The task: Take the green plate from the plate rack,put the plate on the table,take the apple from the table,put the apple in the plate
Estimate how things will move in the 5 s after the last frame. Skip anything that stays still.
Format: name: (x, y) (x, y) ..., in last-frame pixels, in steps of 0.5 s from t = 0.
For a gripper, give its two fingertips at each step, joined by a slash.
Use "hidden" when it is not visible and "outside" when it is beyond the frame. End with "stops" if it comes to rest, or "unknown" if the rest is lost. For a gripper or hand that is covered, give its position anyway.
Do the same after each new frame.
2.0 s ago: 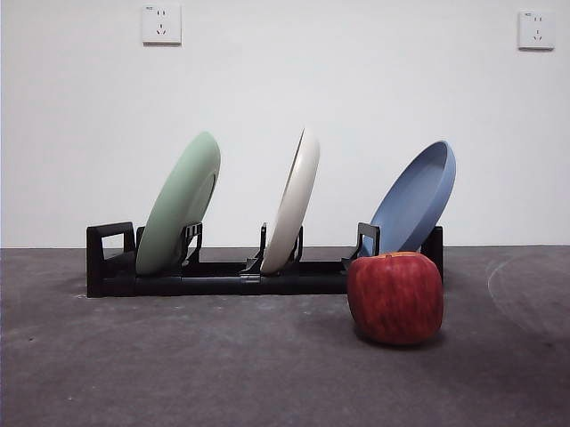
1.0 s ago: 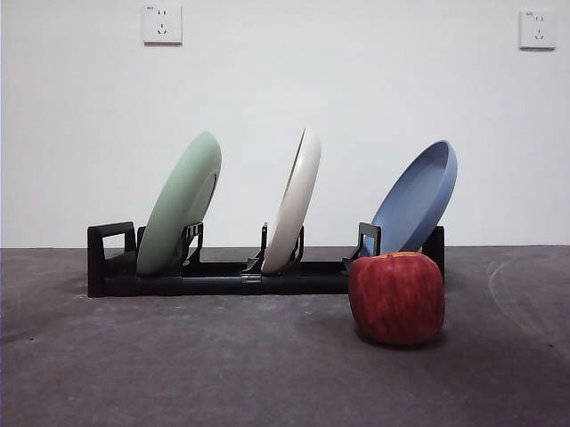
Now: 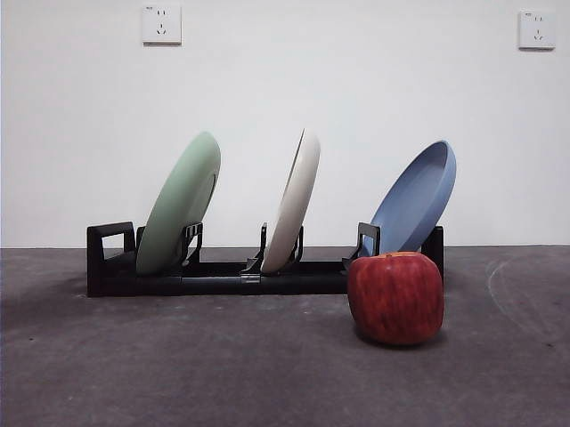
green plate: (179, 203) (179, 203) (179, 203) (179, 203) (179, 203) (183, 198) (183, 149) (181, 28) hidden (87, 94) (121, 290)
left gripper: outside outside (158, 77)/(209, 46) (171, 113)/(222, 91) (180, 152)/(229, 135) (205, 142)/(216, 142) (207, 140)/(217, 140) outside outside outside (189, 277)/(199, 290)

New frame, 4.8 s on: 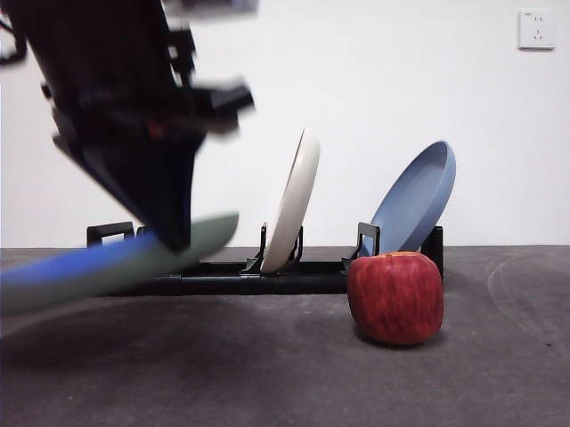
green plate: (109, 265) (141, 332) stops
red apple: (395, 298) (395, 298) (395, 298) (395, 298) (395, 298) (400, 296) (389, 261) (262, 147) (145, 188) (166, 277) (158, 287)
left gripper: (173, 240)/(181, 252) (216, 336)/(228, 352) (198, 235)/(240, 242) outside outside outside outside outside outside outside outside
right gripper: outside outside outside (469, 26)/(545, 80) (407, 144)/(486, 172) (362, 260)/(446, 258) (338, 272)/(422, 258) (207, 144)/(298, 163) (89, 187)/(188, 199) (112, 290)/(208, 270) (105, 286)/(208, 270)

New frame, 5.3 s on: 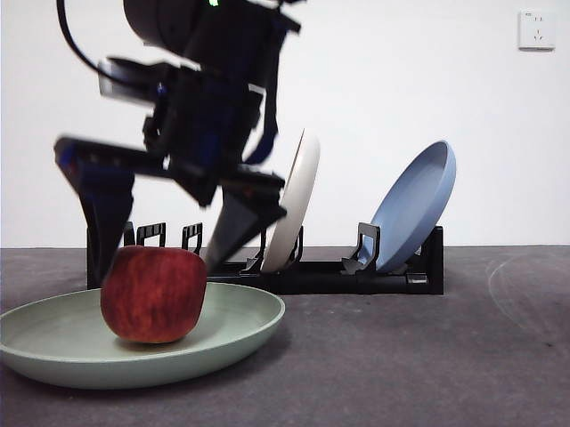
red apple: (153, 294) (132, 299) stops
right gripper: (101, 283)/(208, 270) (146, 52)/(245, 96) outside outside outside outside outside outside outside outside outside

